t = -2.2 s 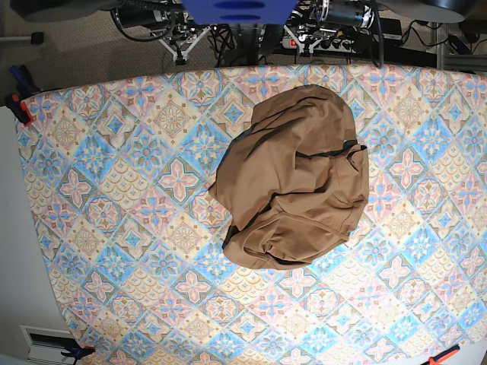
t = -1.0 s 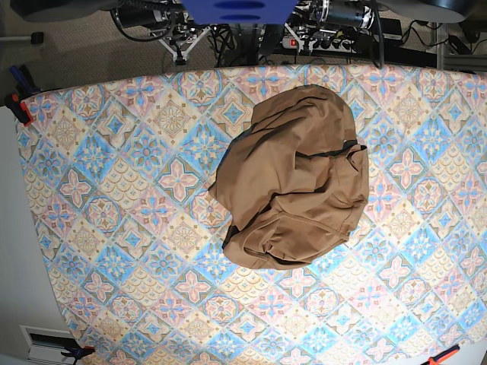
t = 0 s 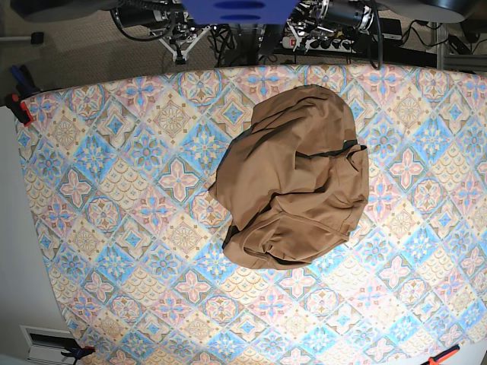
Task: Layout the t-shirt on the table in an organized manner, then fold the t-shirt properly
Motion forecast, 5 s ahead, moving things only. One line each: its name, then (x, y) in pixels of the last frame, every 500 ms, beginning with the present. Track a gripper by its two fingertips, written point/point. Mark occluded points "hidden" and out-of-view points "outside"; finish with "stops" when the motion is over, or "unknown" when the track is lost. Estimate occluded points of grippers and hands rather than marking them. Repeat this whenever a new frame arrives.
robot's left gripper: (299, 25)/(298, 25) (299, 22)/(298, 22) (298, 21)/(297, 21) (300, 14)/(299, 14) (317, 18)/(316, 18) (343, 29)/(343, 29) (345, 41)/(344, 41) (351, 62)/(350, 62) (366, 110)/(365, 110) (398, 139)/(392, 139) (377, 143)/(359, 138)
robot's right gripper: (185, 32)/(185, 32) (185, 33)/(185, 33) (185, 33)/(185, 33) (176, 24)/(176, 24) (165, 18)/(165, 18) (154, 15)/(154, 15) (101, 49)/(101, 49) (87, 51)/(86, 51) (93, 98)/(82, 96) (155, 101)/(133, 101) (209, 139)/(182, 145)

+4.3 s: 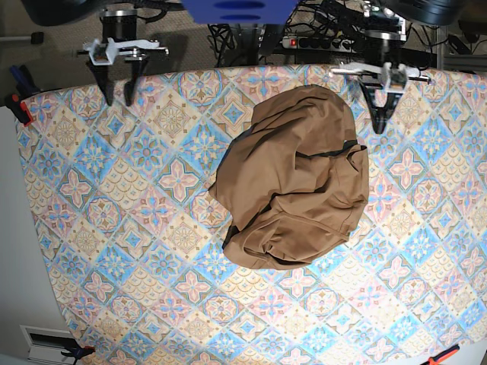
brown t-shirt: (293, 180) (293, 180) (293, 180) (293, 180) (293, 180) (293, 180) (283, 184) (261, 191) (255, 189) stops
robot's left gripper: (382, 135)/(381, 135) (380, 138)/(362, 133) (385, 147)/(368, 143) (383, 146)/(366, 143) (383, 146)/(366, 142) (383, 146)/(366, 142) (383, 144)/(366, 140) (375, 171)/(357, 165) (322, 210)/(299, 189) (307, 195)/(288, 175) (282, 176)/(282, 175)
robot's right gripper: (127, 100)/(111, 99) (187, 119)/(159, 122) (255, 137)/(228, 149) (278, 167)/(252, 184) (287, 136)/(264, 152) (280, 135)/(264, 147) (258, 169)/(257, 170) (202, 184)/(201, 184) (203, 176)/(202, 176) stops

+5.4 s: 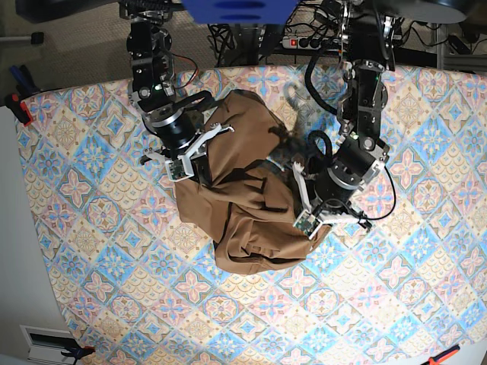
brown t-shirt: (247, 192) (242, 194) (240, 200) (239, 203) (239, 203) (239, 203) (239, 203) (239, 203) (230, 208) (250, 205) (289, 197)
robot's left gripper: (303, 229)/(302, 229) (383, 269)/(382, 269) (330, 227)/(319, 219) (279, 193)/(272, 182) (278, 199)/(272, 187) (264, 175)/(260, 162) (265, 180)/(259, 168) (258, 182)/(253, 171) (256, 217)/(255, 216) (352, 231)/(351, 231) (416, 191)/(415, 191)
robot's right gripper: (201, 176)/(200, 176) (157, 195)/(156, 195) (155, 212)/(154, 212) (172, 211)/(171, 211) (172, 211)/(171, 211) (172, 211)/(171, 211) (172, 211)/(171, 211) (172, 210)/(171, 211) (172, 210)/(171, 210) (195, 192)/(178, 196) (212, 172)/(188, 180)

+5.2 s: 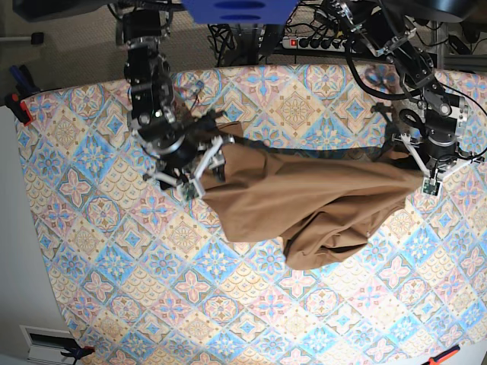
brown t-shirt: (302, 194) (301, 188) (299, 186) (300, 185) (301, 185) (302, 198) (299, 205) (300, 204) (298, 203) stops
robot's left gripper: (434, 182)/(433, 182) (437, 174)/(436, 174) (437, 172)/(436, 172) (437, 172)/(436, 172) (436, 172)/(435, 172) (426, 146)/(424, 146) (417, 139)/(416, 139) (416, 137)/(414, 136) (404, 141)/(403, 140) stops
robot's right gripper: (213, 172)/(189, 180) (186, 138)/(163, 142) (190, 147)/(169, 145) (193, 135)/(173, 132) (206, 128)/(205, 128) (150, 196)/(149, 196) (147, 229)/(146, 229) (189, 234)/(179, 237) (162, 208)/(138, 210) (171, 171)/(149, 172) (189, 161)/(167, 164)

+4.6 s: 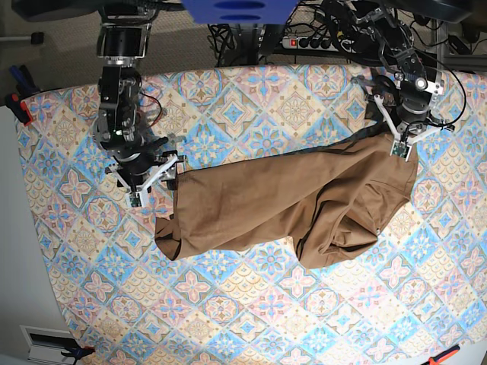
brown t-shirt: (297, 202) (297, 202) (297, 202) (297, 201) (294, 197) (295, 194) (303, 205) (305, 210) stops
robot's left gripper: (406, 141)/(405, 141) (407, 142)/(406, 142) (406, 141)/(405, 141) (407, 141)/(405, 141) (406, 141)/(405, 141) (403, 150)/(401, 149) (401, 156)/(400, 155) (398, 149)/(396, 149) (396, 148)/(395, 147) (395, 148)/(394, 147) (388, 151)/(386, 150)
robot's right gripper: (170, 176)/(148, 177) (189, 156)/(168, 159) (191, 158)/(169, 160) (185, 171)/(171, 173) (177, 178)/(176, 179) (178, 168)/(177, 168) (169, 265)/(168, 266) (221, 230)/(220, 230) (248, 234)/(226, 248) (213, 282)/(185, 286) (184, 225)/(160, 223)

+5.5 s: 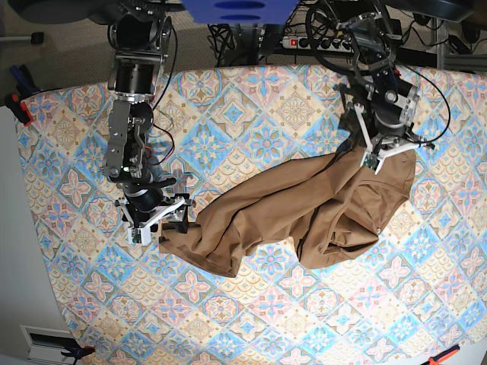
brown t-shirt: (304, 210) (304, 210) (304, 210) (304, 210) (304, 210) (301, 217) (282, 205) (271, 192) (273, 187) (274, 182) (275, 178)
robot's left gripper: (388, 153)/(387, 153) (385, 158)/(384, 157) (386, 156)/(385, 156) (386, 156)/(385, 155) (386, 156)/(385, 155) (384, 155)/(384, 154) (384, 156)/(383, 155) (385, 156)/(384, 155) (386, 150)/(385, 150) (365, 105)/(364, 104) (360, 95)/(359, 94)
robot's right gripper: (181, 219)/(156, 216) (222, 232)/(196, 236) (228, 241)/(204, 245) (242, 233)/(218, 237) (245, 217)/(233, 220) (241, 248)/(240, 248) (176, 208)/(175, 208) (174, 126)/(173, 126) (176, 129)/(166, 128) (132, 173)/(124, 170) (138, 161)/(123, 156)

